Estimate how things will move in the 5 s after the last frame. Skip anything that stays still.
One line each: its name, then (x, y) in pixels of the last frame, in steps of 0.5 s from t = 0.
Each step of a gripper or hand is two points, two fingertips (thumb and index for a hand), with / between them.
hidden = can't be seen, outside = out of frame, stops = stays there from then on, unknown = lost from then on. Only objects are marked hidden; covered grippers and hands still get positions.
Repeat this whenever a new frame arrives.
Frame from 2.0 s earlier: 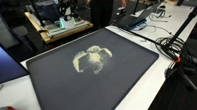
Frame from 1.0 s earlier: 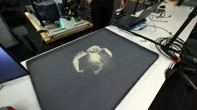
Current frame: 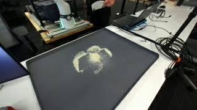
white scraper with markers: (98, 5) hidden hidden hidden hidden hidden (96, 3) (101, 11) (106, 18) (111, 27) (115, 33)
human hand: (103, 3)/(105, 6) (100, 0)/(102, 2) outside outside (102, 9)/(102, 12) (111, 13)/(113, 14) (118, 8)/(118, 9) (115, 6)/(116, 8) (113, 5)/(114, 6) outside outside
gripper: (87, 2)/outside (84, 0)/outside outside outside outside outside (94, 2)/(94, 2) (95, 3)/(96, 3) (105, 18)/(105, 18) (107, 30)/(107, 30) (112, 34)/(112, 34)

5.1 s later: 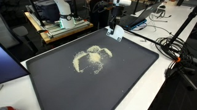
white scraper with markers: (115, 33) (115, 34) (112, 35) (112, 35) (112, 37) (110, 42) (104, 47) (96, 50) (89, 49) (83, 50) (79, 51)
gripper: (112, 34)/(112, 34) (112, 34)/(112, 34) (109, 36)/(109, 36) (109, 35)/(110, 35) (109, 37)/(109, 38) (107, 42)/(107, 42) (101, 47)/(102, 47) (91, 51)/(91, 51) (85, 47)/(85, 47) (82, 48)/(82, 48) (79, 49)/(80, 49)

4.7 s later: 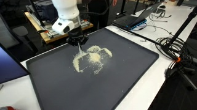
white scraper with markers: (80, 51) (79, 51) (73, 50) (65, 50) (65, 45) (69, 41) (80, 37) (77, 41) (74, 47) (74, 54) (75, 56)
gripper: (80, 49)/(80, 49) (79, 49)/(80, 49) (76, 49)/(76, 49) (69, 49)/(70, 49) (68, 47)/(68, 47) (72, 41)/(72, 41) (82, 38)/(83, 38) (80, 41)/(80, 41) (75, 49)/(75, 49) (80, 53)/(80, 53) (82, 56)/(82, 56)

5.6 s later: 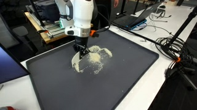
white scraper with markers: (77, 59) (75, 60) (75, 62) (77, 64) (82, 65) (87, 65) (84, 64) (79, 53) (76, 40) (73, 28) (73, 27)
gripper: (80, 58)/(80, 59) (78, 59)/(78, 59) (78, 61)/(78, 62) (80, 63)/(80, 63) (85, 64)/(85, 64) (91, 64)/(91, 64) (87, 63)/(87, 64) (80, 54)/(81, 54) (73, 40)/(73, 41) (72, 30)/(73, 30) (72, 29)/(72, 29)

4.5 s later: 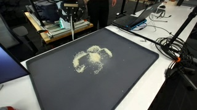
white scraper with markers: (73, 28) (73, 27) (74, 26) (74, 41) (66, 52) (64, 58) (65, 60) (67, 58) (68, 57) stops
gripper: (72, 30)/(73, 30) (72, 29)/(72, 29) (74, 29)/(75, 29) (75, 42)/(75, 42) (69, 51)/(69, 51) (68, 56)/(69, 56) (70, 58)/(70, 58) (73, 57)/(73, 56) (74, 55)/(74, 55) (73, 53)/(74, 53) (75, 53)/(75, 53)

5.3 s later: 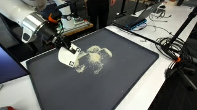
white scraper with markers: (69, 55) (62, 49) (69, 37) (82, 29) (93, 25) (96, 25) (98, 25) (102, 23) (107, 22) (111, 22) (112, 24)
human hand: (110, 4)/(110, 6) (110, 4)/(110, 7) (110, 5)/(111, 7) (111, 5)/(111, 7) (111, 5)/(112, 7) (112, 5)/(112, 7) (113, 5)/(113, 7) (114, 4)/(114, 7) (115, 4)/(116, 6) outside outside
gripper: (75, 53)/(75, 53) (66, 50)/(66, 50) (71, 38)/(72, 38) (80, 33)/(81, 33) (92, 29)/(92, 29) (93, 28)/(94, 28) (91, 28)/(91, 28) (98, 26)/(98, 26) (103, 24)/(104, 24) (108, 24)/(108, 24) (109, 26)/(109, 26)

